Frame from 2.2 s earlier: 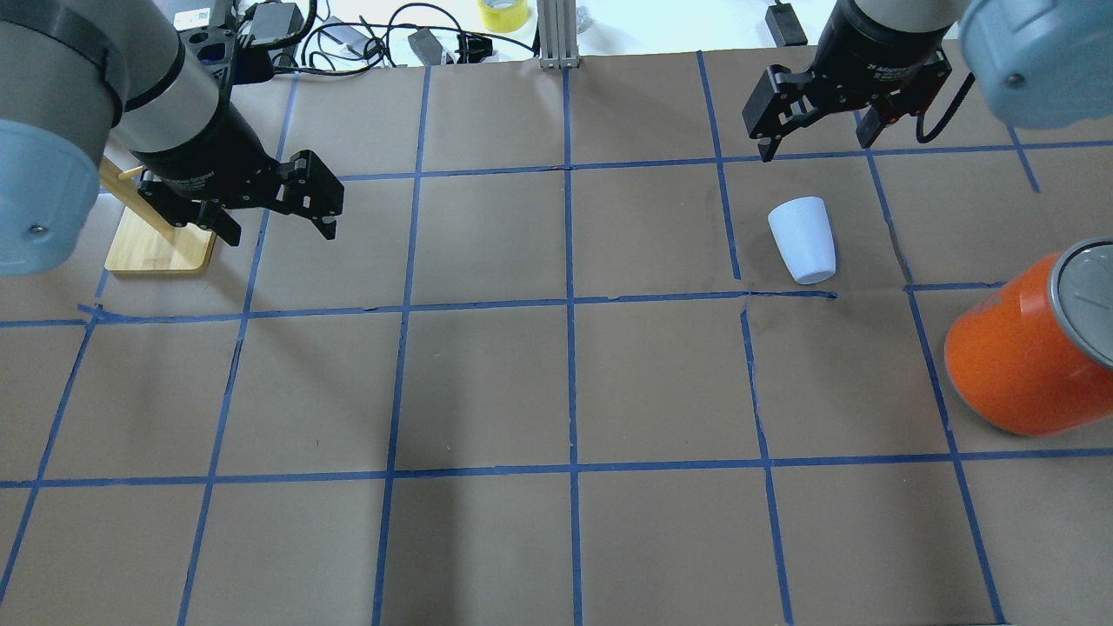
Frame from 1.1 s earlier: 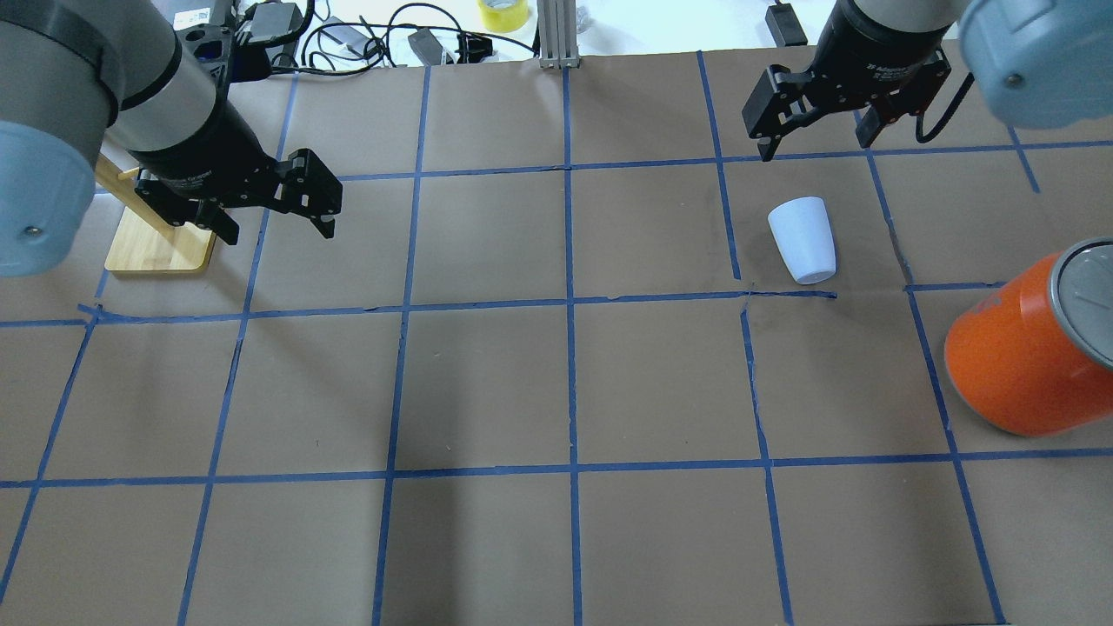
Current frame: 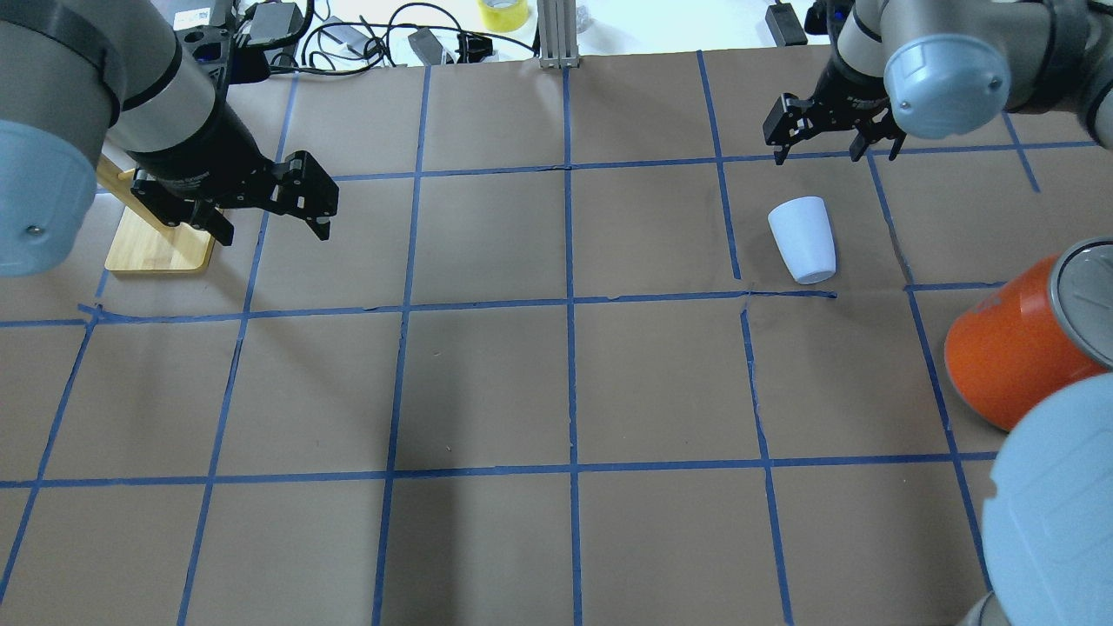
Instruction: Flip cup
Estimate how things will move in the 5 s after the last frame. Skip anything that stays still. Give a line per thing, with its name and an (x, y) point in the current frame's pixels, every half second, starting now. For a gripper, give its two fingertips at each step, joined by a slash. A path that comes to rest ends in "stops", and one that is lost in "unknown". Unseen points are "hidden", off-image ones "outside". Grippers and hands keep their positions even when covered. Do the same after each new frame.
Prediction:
pale blue cup: (803, 240) (803, 240) (803, 240) (803, 240) (803, 240) (804, 237) (761, 236) (674, 239) (591, 247) (538, 258) (530, 271)
robot's left gripper: (236, 239)/(324, 233) (236, 240)/(324, 234) (236, 240)/(324, 234) (236, 240)/(324, 234) (234, 239)/(322, 233) (233, 238)/(321, 231) (232, 237)/(320, 230) (212, 231)/(301, 223) (144, 227)/(235, 219) stops
robot's right gripper: (781, 160)/(850, 158) (778, 194)/(842, 190) (774, 210)/(836, 206) (769, 226)/(829, 221) (769, 229)/(824, 224) (782, 230)/(808, 227) (761, 213)/(780, 208) (643, 234)/(659, 222) (560, 252)/(567, 234) (514, 270)/(515, 251) (510, 287)/(511, 263)

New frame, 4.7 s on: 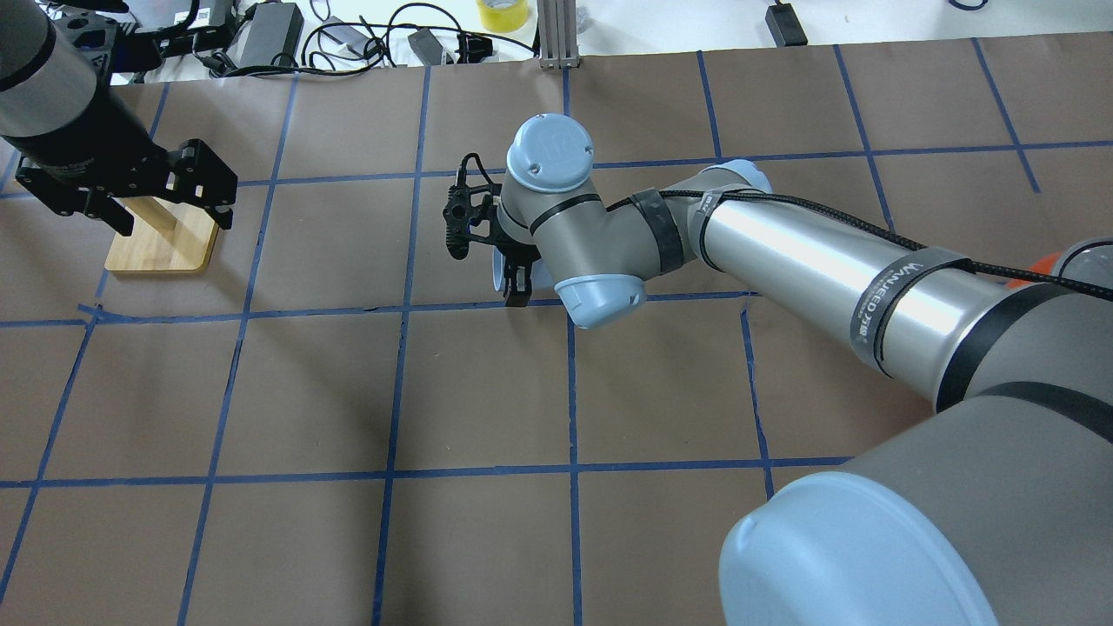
robot's left gripper: (136, 229)/(227, 223) (140, 227)/(231, 219) (134, 220)/(226, 211) (133, 220)/(224, 212) (138, 217)/(228, 209) (218, 212)/(294, 201) (358, 232)/(415, 211) (430, 246)/(478, 221) (460, 263)/(505, 239) (481, 268)/(524, 247) (505, 266)/(525, 256)
robot's right gripper: (511, 278)/(511, 258) (510, 289)/(511, 263) (519, 301)/(519, 251) (523, 292)/(529, 235) (572, 253)/(599, 198) (678, 222)/(731, 180) (756, 203)/(834, 183) (778, 191)/(863, 179) (783, 183)/(872, 181) (783, 176)/(875, 176) (776, 167)/(870, 170)

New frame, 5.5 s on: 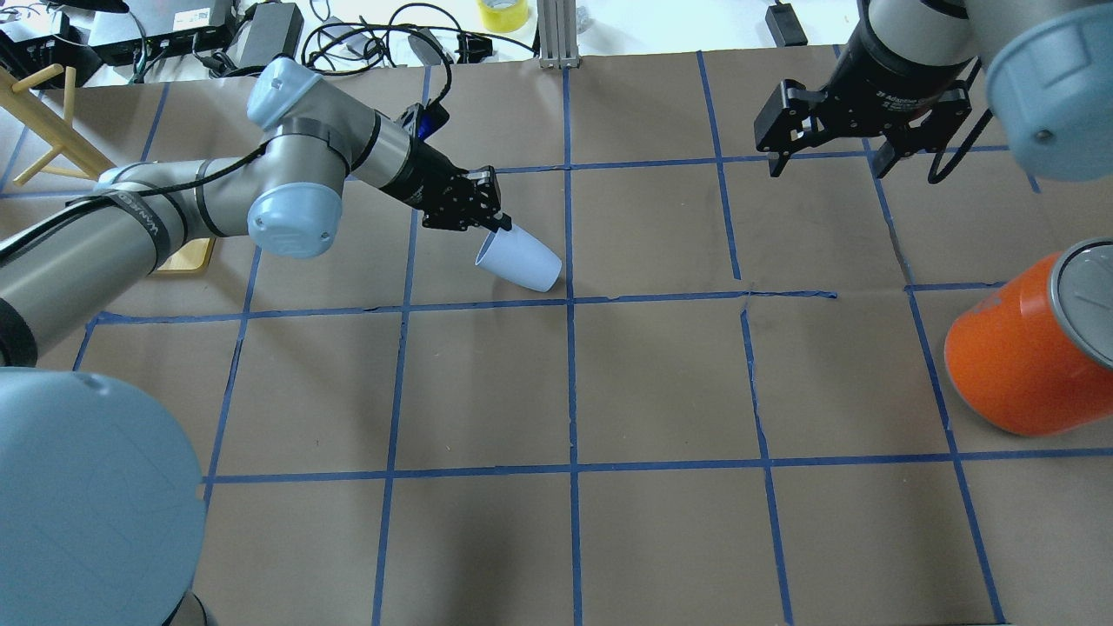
pale blue cup: (518, 257) (504, 254) (485, 254) (482, 254) (485, 252) (485, 255) (475, 252) (459, 241) (434, 216) (394, 161) (325, 140)
robot's left gripper: (502, 232)/(510, 227) (463, 184)/(463, 184) (447, 182)/(472, 172) (438, 194)/(486, 191) (457, 228)/(500, 226) (471, 246)/(499, 244) (477, 247)/(493, 243) (476, 239)/(485, 236) (472, 233)/(476, 232) (423, 162)/(427, 162) (351, 148)/(356, 148)

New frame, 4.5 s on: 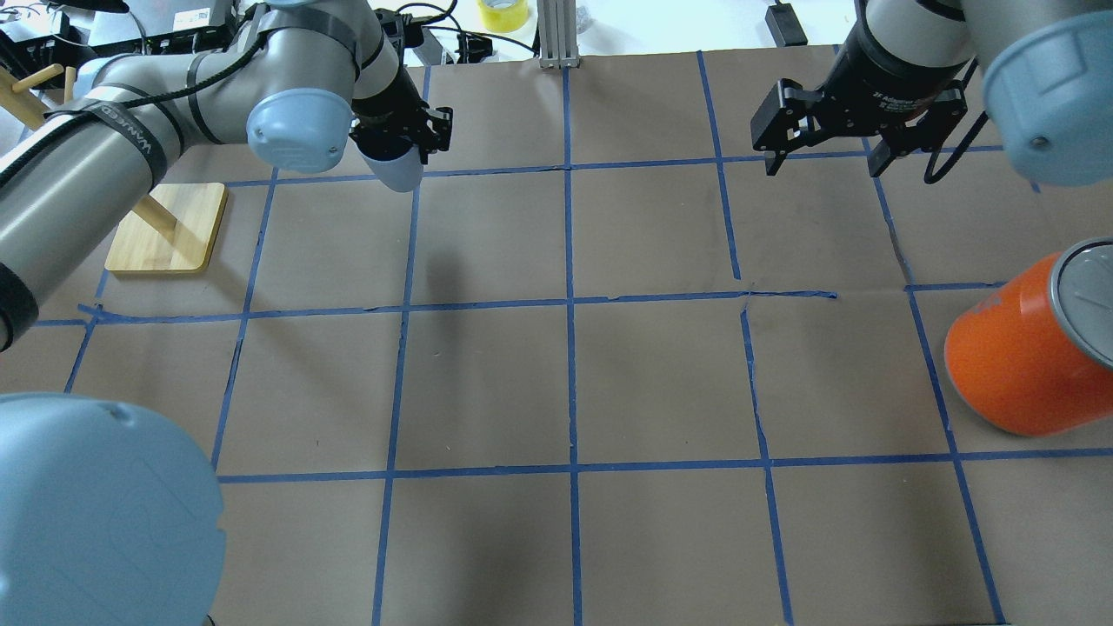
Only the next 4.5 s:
pale blue cup: (391, 156) (325, 141) (325, 162) (325, 183) (326, 195) stops
robot's left gripper: (418, 159)/(423, 159) (348, 149)/(353, 149) (354, 173)/(358, 173) (353, 192)/(357, 191) (349, 204)/(359, 204) (313, 189)/(359, 183) (235, 167)/(311, 154) (195, 191)/(283, 181) (255, 199)/(344, 198) (268, 198)/(357, 197)

